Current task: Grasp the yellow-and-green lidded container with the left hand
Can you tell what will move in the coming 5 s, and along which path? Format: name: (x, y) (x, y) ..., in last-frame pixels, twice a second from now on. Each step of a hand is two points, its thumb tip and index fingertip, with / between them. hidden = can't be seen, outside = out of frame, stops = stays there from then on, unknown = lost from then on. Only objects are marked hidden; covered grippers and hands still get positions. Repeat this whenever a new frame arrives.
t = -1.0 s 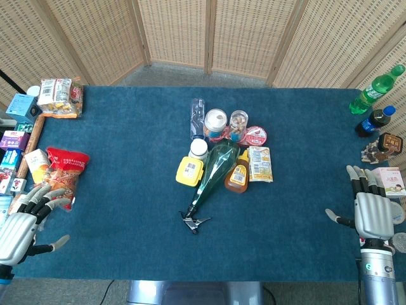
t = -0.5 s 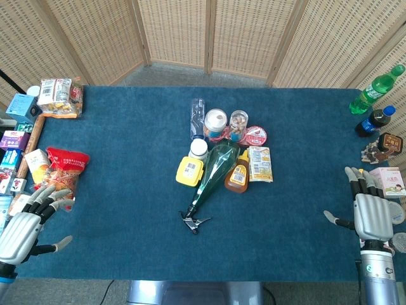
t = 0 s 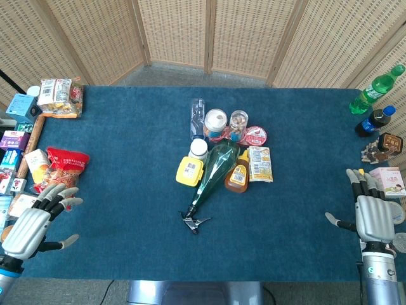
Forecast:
green container with yellow lid: (190, 172) (190, 172) (190, 172) (190, 172) (190, 172) (187, 171) (176, 170) (174, 171) (174, 171) (172, 171) (166, 169)
left hand: (78, 236)/(82, 201) (98, 227)/(107, 194) (122, 218)/(135, 187) (151, 211)/(166, 182) (168, 210)/(185, 179) (170, 209)/(187, 178) (148, 205)/(161, 171) (142, 200)/(153, 162) (153, 193)/(162, 155) (165, 187)/(172, 154) (162, 184)/(166, 152)
right hand: (326, 213)/(348, 170) (332, 215)/(356, 172) (337, 217)/(364, 174) (346, 219)/(376, 176) (352, 220)/(385, 178) (356, 221)/(390, 179) (352, 220)/(386, 178) (351, 221)/(384, 179) (352, 224)/(387, 181) stops

